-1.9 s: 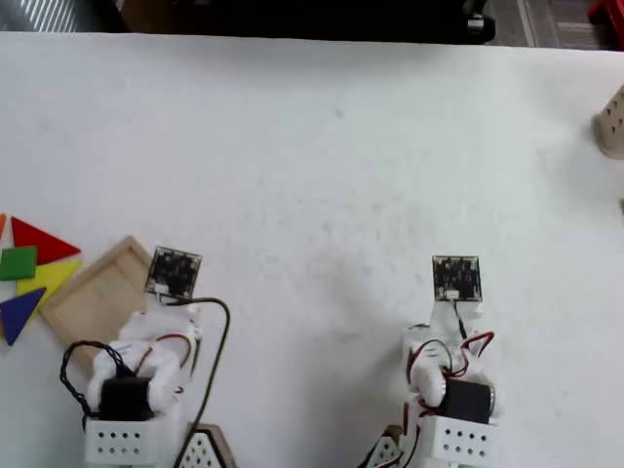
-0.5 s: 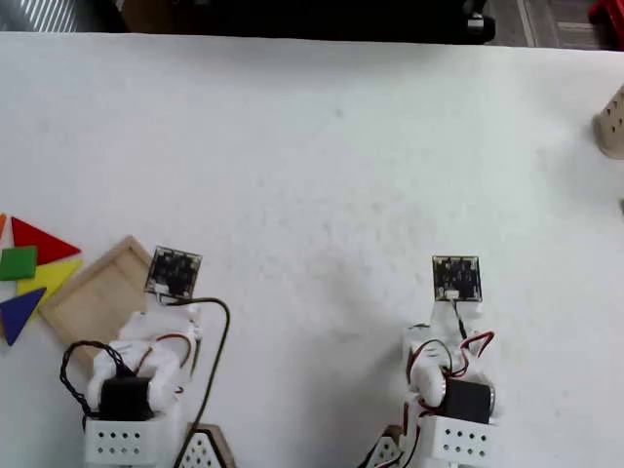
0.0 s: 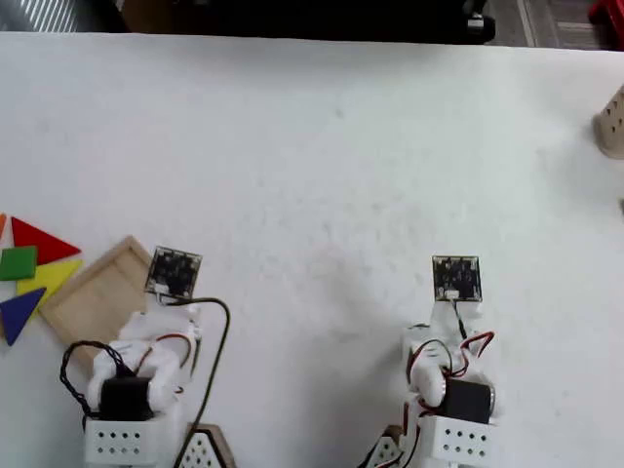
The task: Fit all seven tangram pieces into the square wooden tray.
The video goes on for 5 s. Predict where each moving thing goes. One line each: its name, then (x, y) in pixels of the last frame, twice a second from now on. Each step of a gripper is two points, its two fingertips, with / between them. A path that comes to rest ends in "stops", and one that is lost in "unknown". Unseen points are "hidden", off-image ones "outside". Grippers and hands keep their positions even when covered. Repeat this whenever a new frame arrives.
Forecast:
square wooden tray: (120, 310) (120, 310) (120, 310) (120, 310) (120, 310) (120, 310) (120, 310) (111, 308) (160, 275) (293, 266) (291, 273)
left gripper: (159, 329)/(171, 331) (159, 329)/(171, 331) (175, 329)/(186, 332) (127, 324)/(142, 322) (80, 320)/(98, 311) (52, 335)/(74, 319) (55, 340)/(76, 325) (57, 341)/(70, 331) (102, 298)/(114, 293) (231, 261)/(244, 265) (197, 249)/(232, 254)
right gripper: (437, 331)/(426, 331) (420, 329)/(409, 331) (434, 331)/(423, 331) (435, 331)/(424, 331) (435, 331)/(425, 331) stops

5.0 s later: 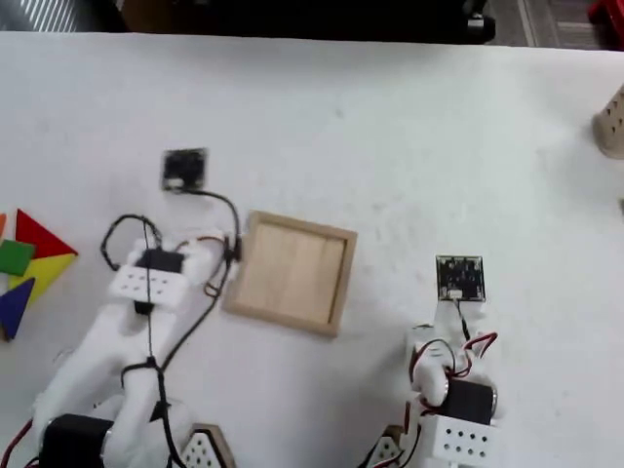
left gripper: (197, 249)/(232, 254) (184, 273)/(210, 276) (136, 282)/(160, 279) (88, 290)/(110, 281) (32, 297)/(54, 283) (0, 268)/(18, 253) (0, 243)/(0, 232) (0, 241)/(0, 230) (0, 238)/(0, 231) (0, 234)/(2, 233) (0, 228)/(5, 234)

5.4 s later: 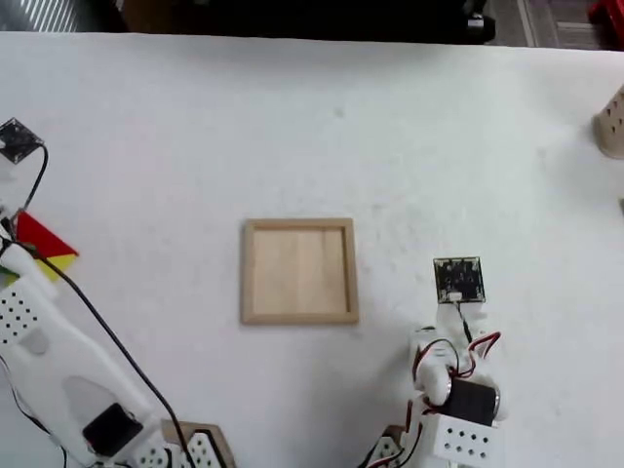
orange parallelogram: hidden hidden (0, 218) (0, 207) (0, 203) (0, 199) (0, 199) hidden hidden hidden hidden
left gripper: (0, 224)/(8, 235) outside outside (0, 224)/(0, 228) (0, 222)/(0, 219) (0, 220)/(0, 210) (0, 219)/(15, 203) (0, 228)/(19, 213) outside outside outside

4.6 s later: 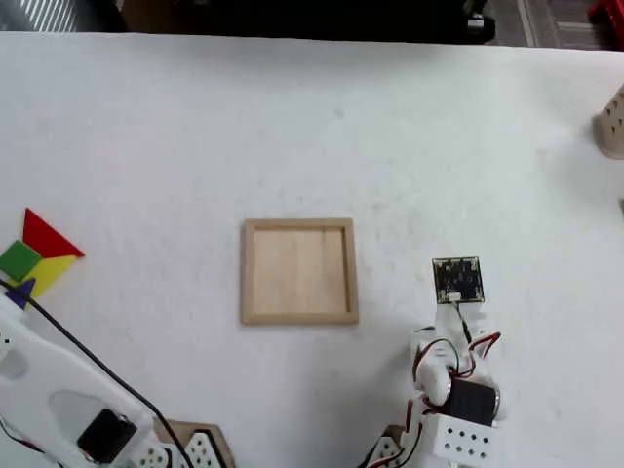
orange parallelogram: hidden hidden hidden hidden hidden hidden hidden hidden hidden (122, 234) (133, 255)
left gripper: outside outside outside outside outside outside outside outside outside (105, 226)/(130, 222) (105, 244)/(133, 239)

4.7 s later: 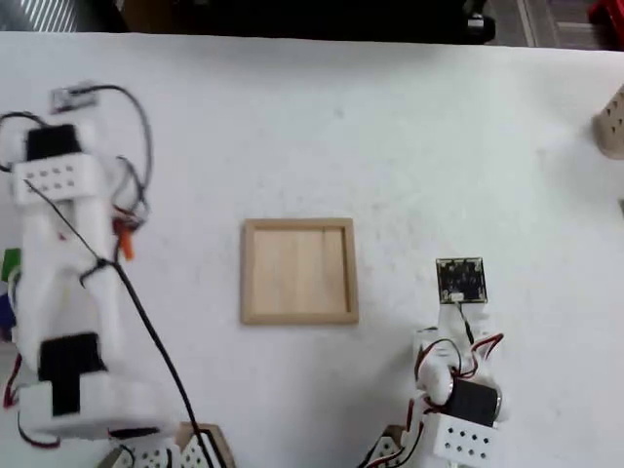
blue triangle: (12, 306) hidden hidden hidden hidden (12, 306) (12, 306) (12, 306) (26, 301) (60, 287) (150, 269)
orange parallelogram: (122, 234) (140, 269) (157, 304) (161, 311) stops
green square: (20, 263) (20, 263) (20, 263) (20, 263) (20, 263) (20, 263) (20, 263) (20, 263) (20, 263) hidden (31, 276)
yellow triangle: hidden hidden (37, 276) (37, 276) (37, 276) (37, 276) (37, 276) (37, 276) (41, 278) (50, 283) (52, 284)
left gripper: (105, 226)/(130, 222) (105, 256)/(136, 250) (105, 286)/(142, 278) (75, 300)/(109, 291) (38, 309)/(67, 300) (0, 318)/(24, 309) (0, 313)/(27, 306) (0, 308)/(29, 303) (13, 300)/(43, 298) (46, 286)/(74, 291) (138, 264)/(165, 268)

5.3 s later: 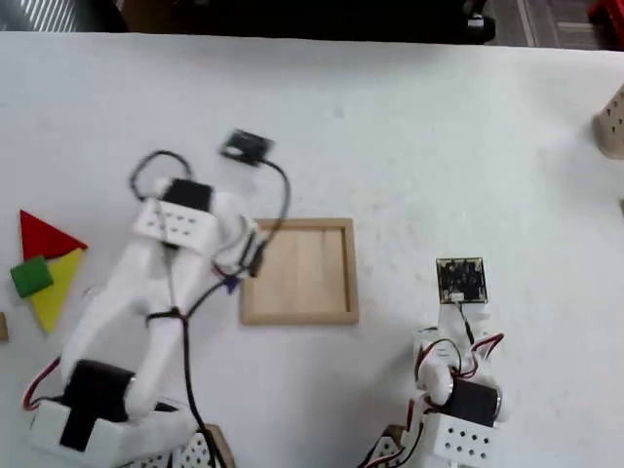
square wooden tray: (299, 271) (299, 271) (299, 271) (299, 271) (299, 271) (299, 271) (299, 271) (299, 271) (299, 271) (292, 266) (288, 262)
blue triangle: (235, 269) (283, 267) (283, 267) (283, 267) (283, 267) (283, 267) (283, 267) (280, 265) (273, 253) (262, 239) (255, 233)
left gripper: (224, 263)/(250, 271) (272, 257)/(305, 273) (212, 251)/(255, 262) (114, 307)/(143, 307) (89, 303)/(120, 297) (52, 295)/(82, 281) (38, 296)/(66, 279) (27, 296)/(54, 278) (28, 296)/(54, 278) (32, 288)/(58, 273) (37, 281)/(62, 267)
right gripper: (444, 332)/(433, 332) (444, 332)/(433, 332) (444, 332)/(433, 332) (441, 314)/(430, 314) (371, 264)/(361, 268) (303, 267)/(294, 274) (302, 271)/(294, 278) (299, 271)/(291, 278) (293, 254)/(285, 260) (279, 238)/(271, 245) (270, 234)/(262, 241)

